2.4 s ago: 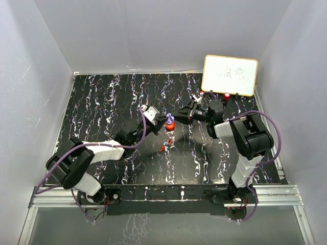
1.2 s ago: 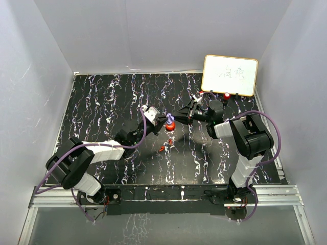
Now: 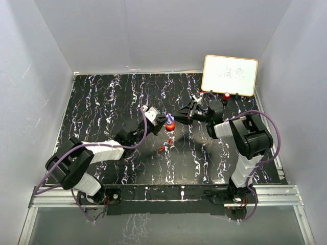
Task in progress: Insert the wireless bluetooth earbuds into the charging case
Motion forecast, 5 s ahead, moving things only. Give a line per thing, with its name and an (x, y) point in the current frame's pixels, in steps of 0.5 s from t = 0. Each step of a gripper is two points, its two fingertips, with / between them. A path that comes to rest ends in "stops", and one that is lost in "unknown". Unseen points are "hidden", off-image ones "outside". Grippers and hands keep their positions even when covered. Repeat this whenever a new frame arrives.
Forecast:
purple charging case: (170, 119) (169, 119) (169, 119) (170, 118) (172, 116) (172, 112) (173, 111) (175, 111) (175, 112) stops
purple earbud: (169, 116) (169, 116) (169, 116) (170, 116) (172, 114) (172, 110) (174, 108) (176, 109) (176, 110) stops
robot's left gripper: (167, 117)/(168, 118) (167, 117)/(168, 119) (165, 117)/(167, 118) (155, 111)/(159, 113) (155, 120)/(160, 122) (154, 120)/(167, 126) (160, 118)/(173, 126) (164, 114)/(178, 123) (164, 111)/(179, 119) (161, 109)/(176, 117) (158, 110)/(174, 117)
robot's right gripper: (171, 115)/(171, 117) (171, 115)/(171, 116) (171, 114)/(171, 116) (171, 115)/(171, 117) (173, 112)/(173, 114) (174, 109)/(174, 111) (176, 109)/(176, 111) (178, 108)/(178, 111) (178, 110)/(178, 112) stops

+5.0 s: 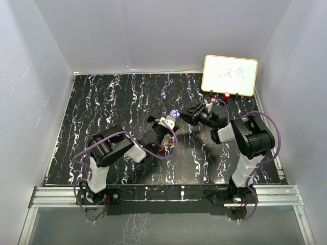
purple charging case: (175, 114) (177, 113) (182, 107) (182, 111) (182, 109) (182, 109) hidden hidden hidden hidden hidden
robot's left gripper: (158, 110)/(174, 117) (152, 111)/(168, 118) (140, 111)/(158, 114) (143, 124)/(161, 128) (144, 128)/(162, 130) (142, 125)/(159, 126) (139, 123)/(156, 122) (136, 125)/(152, 122) (137, 127)/(151, 123) (136, 128)/(150, 123) (135, 128)/(149, 123)
robot's right gripper: (178, 111)/(178, 113) (181, 111)/(181, 113) (186, 105)/(186, 107) (185, 109)/(186, 110) (184, 103)/(189, 110) (183, 99)/(188, 101) (165, 111)/(178, 109) (165, 125)/(180, 123) (164, 128)/(177, 127) (160, 128)/(172, 126) (159, 127)/(170, 125)

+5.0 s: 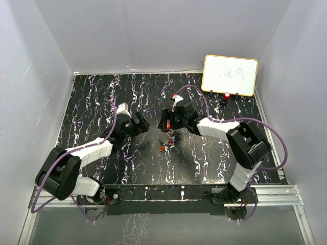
red charging case: (167, 126) (167, 126) (166, 127) (165, 127) hidden (163, 126) (163, 124) (162, 122) (160, 122) (159, 121) (157, 121)
robot's left gripper: (135, 128)/(149, 123) (135, 128)/(149, 123) (137, 127)/(150, 122) (138, 127)/(151, 122) (136, 126)/(149, 120) (141, 124)/(152, 118) (150, 120)/(157, 116) (157, 123)/(160, 121) (157, 122)/(159, 121) (156, 121)/(158, 121) (153, 120)/(155, 119)
robot's right gripper: (159, 127)/(170, 125) (162, 126)/(174, 122) (163, 131)/(174, 125) (160, 130)/(169, 124) (162, 129)/(168, 125) (161, 130)/(167, 126) (158, 127)/(164, 123) (155, 126)/(161, 122) (156, 125)/(161, 121) (155, 124)/(163, 119) (166, 112)/(175, 109)

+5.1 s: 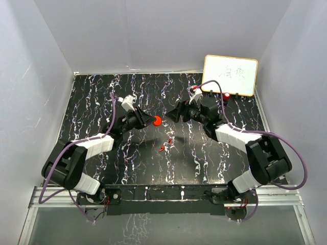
red charging case: (157, 121) (159, 121) (158, 119) (155, 119) (153, 119) (150, 120) stops
robot's left gripper: (154, 119)/(156, 118) (156, 119)/(158, 118) (157, 116)/(159, 116) (156, 116)/(157, 115) (150, 114)/(151, 114) (149, 117)/(150, 116) stops
robot's right gripper: (166, 114)/(175, 111) (162, 121)/(171, 119) (161, 123)/(170, 122) (162, 122)/(172, 121) (168, 131)/(178, 128) (168, 139)/(177, 136) (167, 141)/(175, 138) (163, 146)/(169, 143) (162, 149)/(167, 146) (161, 149)/(165, 147) (159, 148)/(163, 147)

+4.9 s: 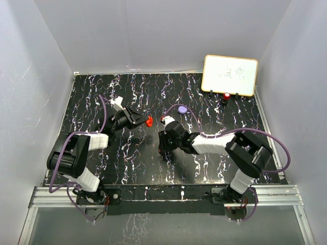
red earbud: (161, 149) (161, 150) (161, 150) hidden hidden hidden (149, 120) (167, 127) (183, 134) (183, 134) hidden
robot's right gripper: (159, 148)/(163, 147) (159, 148)/(162, 147) (160, 148)/(162, 147) (160, 138)/(162, 137) (160, 128)/(162, 127) (164, 133)/(166, 132) (171, 129)/(173, 128) (172, 131)/(181, 127) (179, 127)/(185, 126) (178, 130)/(183, 129) (180, 133)/(184, 132)

